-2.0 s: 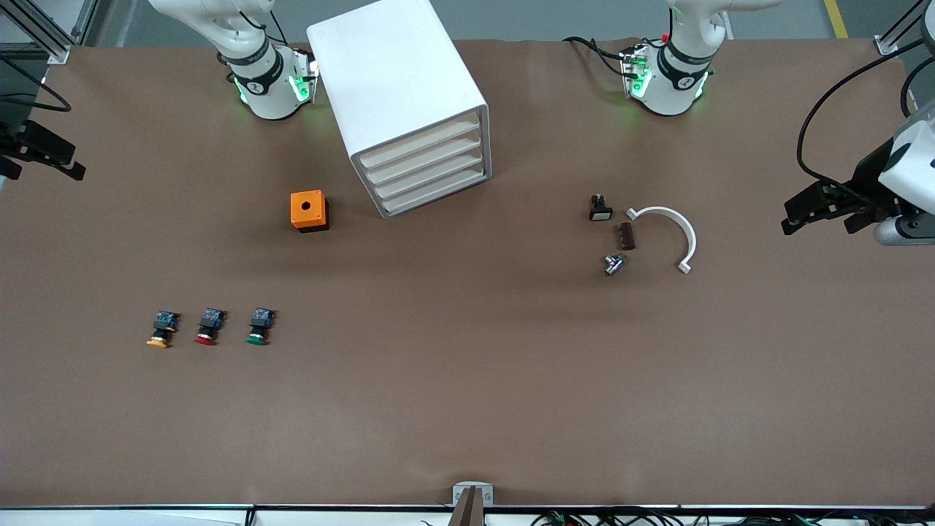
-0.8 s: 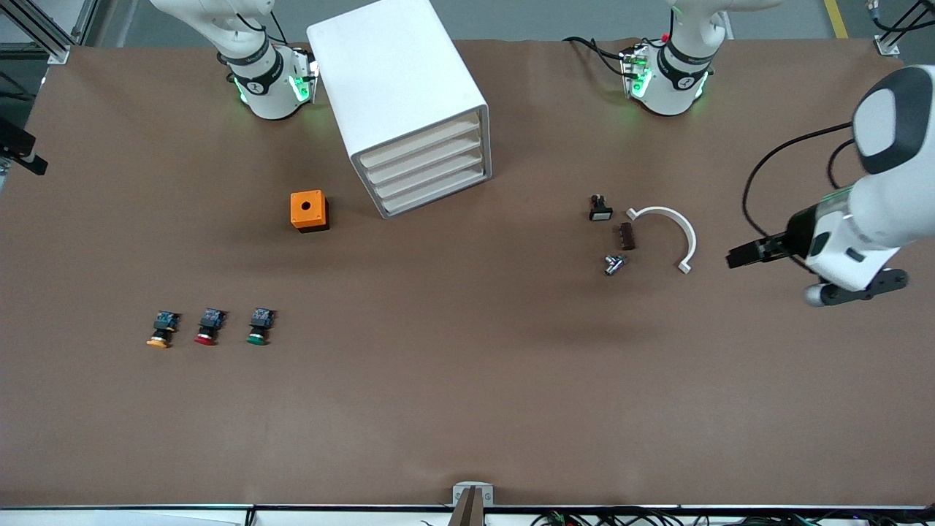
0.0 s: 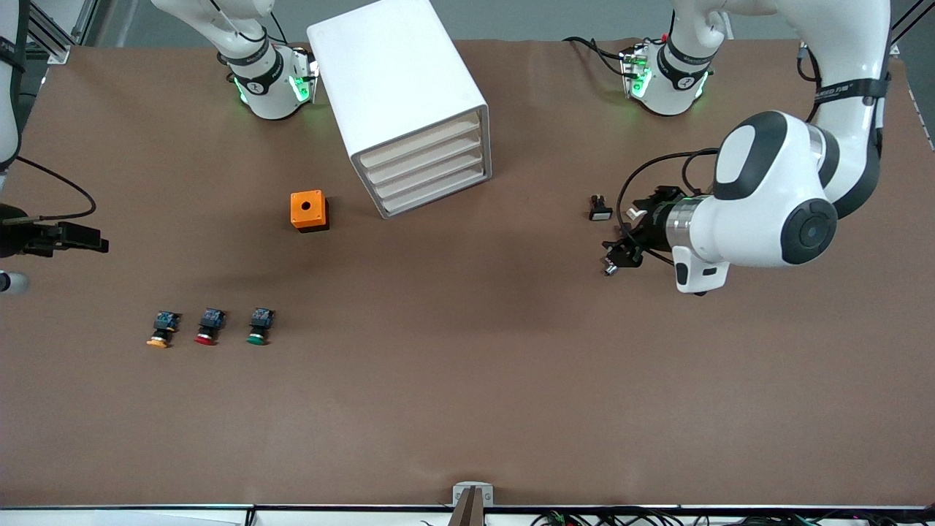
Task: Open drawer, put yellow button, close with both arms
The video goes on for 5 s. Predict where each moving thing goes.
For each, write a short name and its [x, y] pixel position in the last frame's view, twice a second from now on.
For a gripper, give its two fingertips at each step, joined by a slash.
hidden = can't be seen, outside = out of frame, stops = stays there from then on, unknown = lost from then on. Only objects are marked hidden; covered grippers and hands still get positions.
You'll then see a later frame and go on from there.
yellow push button: [162, 329] [162, 329] [162, 329] [162, 329] [162, 329] [162, 329] [162, 329] [162, 325] [182, 290] [248, 251] [306, 220]
white cabinet drawer: [400, 91] [400, 91] [400, 91] [400, 91] [400, 91] [400, 91] [400, 91] [400, 91] [401, 91] [408, 107] [430, 156]
robot's left gripper: [606, 245]/[633, 207] [584, 253]/[590, 206] [551, 232]/[553, 190] [503, 206]/[507, 170] [472, 188]/[476, 159] [454, 182]/[456, 156] [440, 164]/[439, 141] [436, 144]/[434, 125] [433, 128]/[433, 123] [439, 138]/[439, 136] [469, 184]/[468, 182]
robot's right gripper: [52, 251]/[104, 247] [37, 286]/[86, 287] [85, 317]/[127, 322] [118, 327]/[156, 332] [136, 322]/[173, 327] [142, 322]/[178, 326] [157, 323]/[173, 324] [159, 316]/[174, 320] [183, 277]/[198, 285] [253, 237]/[267, 249] [317, 206]/[329, 220]

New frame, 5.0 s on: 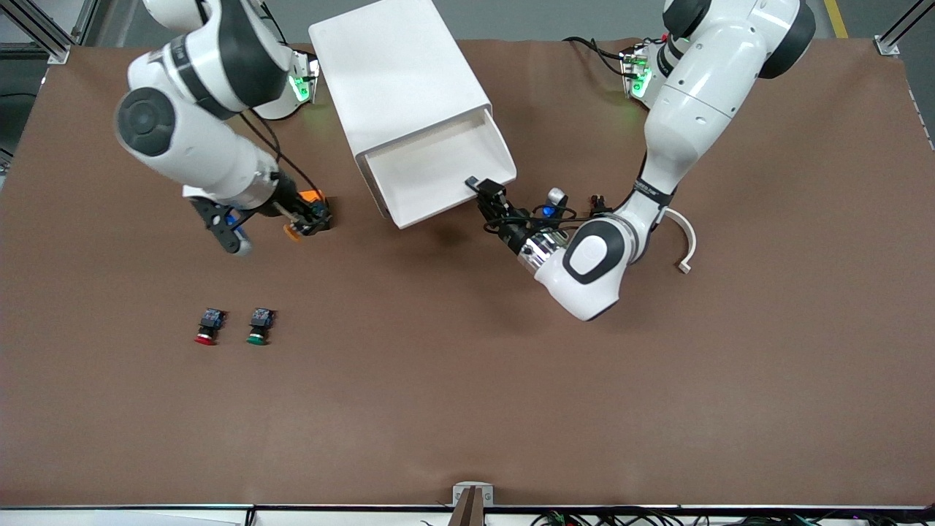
yellow push button: [302, 222] [354, 195] [408, 183] [434, 185] [451, 189] [453, 190] [453, 190] [453, 190] hidden hidden hidden
white cabinet drawer: [430, 155] [435, 169] [437, 172] [437, 172] [437, 172] [437, 172] [437, 172] [437, 172] [437, 172] [436, 170] [430, 157]
robot's left gripper: [467, 181]/[467, 179] [482, 200]/[482, 195] [489, 225]/[497, 198] [500, 252]/[520, 212] [521, 278]/[547, 241] [528, 309]/[560, 278] [496, 306]/[531, 279] [473, 306]/[509, 281] [448, 286]/[487, 265] [424, 258]/[464, 240] [416, 237]/[455, 220]
robot's right gripper: [311, 208]/[323, 223] [365, 182]/[376, 197] [413, 170]/[422, 186] [445, 172]/[454, 187] [452, 171]/[464, 191] [428, 172]/[453, 207] [329, 199]/[369, 228] [196, 217]/[246, 229] [98, 221]/[151, 226] [85, 222]/[139, 226] [62, 222]/[115, 225]

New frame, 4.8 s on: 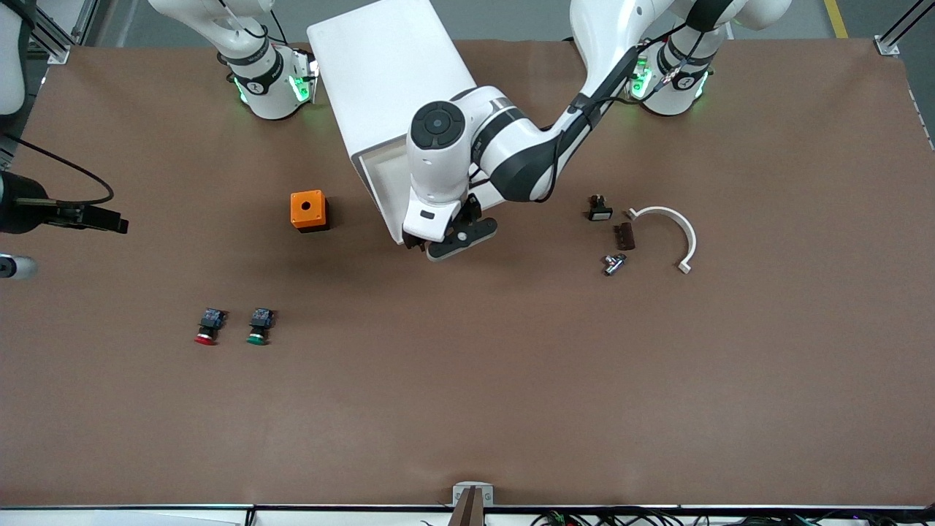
white cabinet drawer: [434, 167] [422, 139] [412, 118] [406, 104] [400, 91] stops
robot's left gripper: [421, 247]/[461, 229] [403, 218]/[442, 202] [390, 196]/[427, 180] [380, 184]/[416, 166] [378, 182]/[412, 162] [385, 198]/[419, 176] [417, 249]/[450, 221] [506, 241]/[546, 211] [636, 173]/[689, 155] [785, 194]/[839, 187] [801, 225]/[851, 218]
robot's right gripper: [71, 221]/[124, 226] [54, 223]/[109, 225] [39, 218]/[97, 220] [16, 191]/[75, 194] [17, 183]/[77, 185] [36, 170]/[95, 169] [30, 169]/[89, 170] [28, 166]/[87, 167] stops

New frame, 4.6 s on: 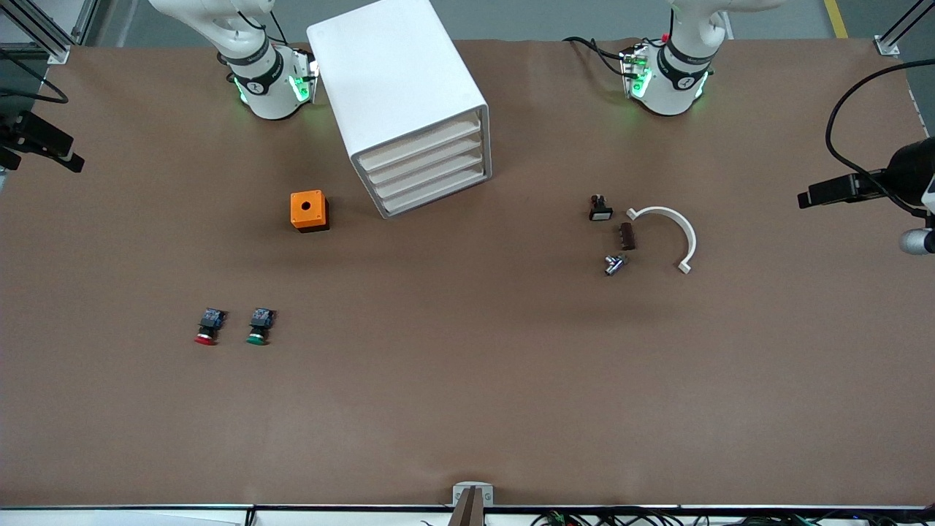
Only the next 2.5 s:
robot's left gripper: [799, 201]/[852, 195] [804, 223]/[854, 216] [814, 215]/[876, 210] [807, 215]/[868, 210] stops

